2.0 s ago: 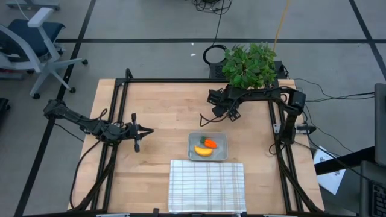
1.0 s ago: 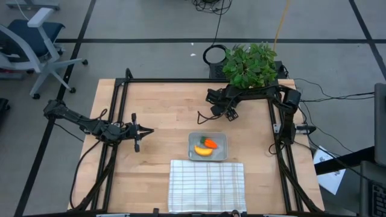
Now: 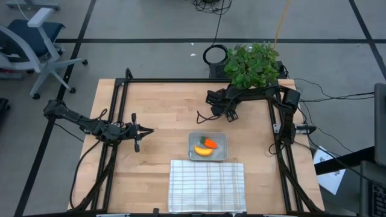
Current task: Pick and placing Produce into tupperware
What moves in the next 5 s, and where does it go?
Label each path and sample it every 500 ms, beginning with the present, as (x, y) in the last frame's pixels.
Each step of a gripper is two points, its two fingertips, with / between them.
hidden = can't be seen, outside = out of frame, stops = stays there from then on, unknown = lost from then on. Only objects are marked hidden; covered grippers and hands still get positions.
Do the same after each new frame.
yellow lemon: hidden hidden hidden hidden hidden (207, 104) (204, 109) (201, 115) (211, 117) (215, 125) (216, 130)
robot's right gripper: (228, 109)/(225, 102) (228, 109)/(225, 102) (225, 108)/(222, 102) (221, 107)/(217, 101) (211, 110)/(207, 103) (206, 110)/(203, 102) (200, 116)/(198, 107) (199, 119)/(198, 110) (210, 120)/(209, 111) (212, 128)/(211, 119) (215, 136)/(214, 127)

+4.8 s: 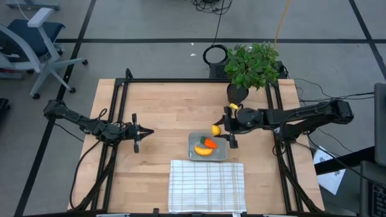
robot's right gripper: (213, 134)/(212, 125) (216, 139)/(214, 130) (213, 142)/(211, 133) (217, 147)/(215, 139) (217, 147)/(215, 139) (216, 149)/(213, 141) (214, 153)/(209, 146) stops

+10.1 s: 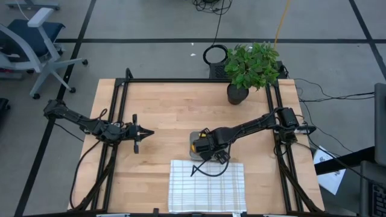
robot's right gripper: (215, 152)/(208, 143) (214, 150)/(210, 144) (212, 147)/(211, 146) (211, 146)/(211, 146) (204, 137)/(204, 137) (215, 127)/(215, 127) (237, 116)/(237, 116) (246, 117)/(246, 117) (254, 116)/(254, 116) (250, 120)/(250, 120) (252, 120)/(252, 120)

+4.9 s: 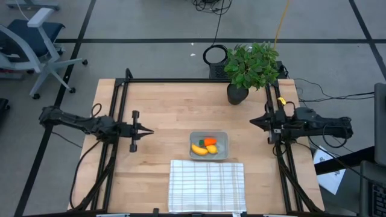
robot's right gripper: (250, 120)/(250, 120) (253, 120)/(253, 120) (249, 119)/(249, 119) (246, 126)/(246, 126) (243, 127)/(243, 127) (242, 130)/(242, 130) stops

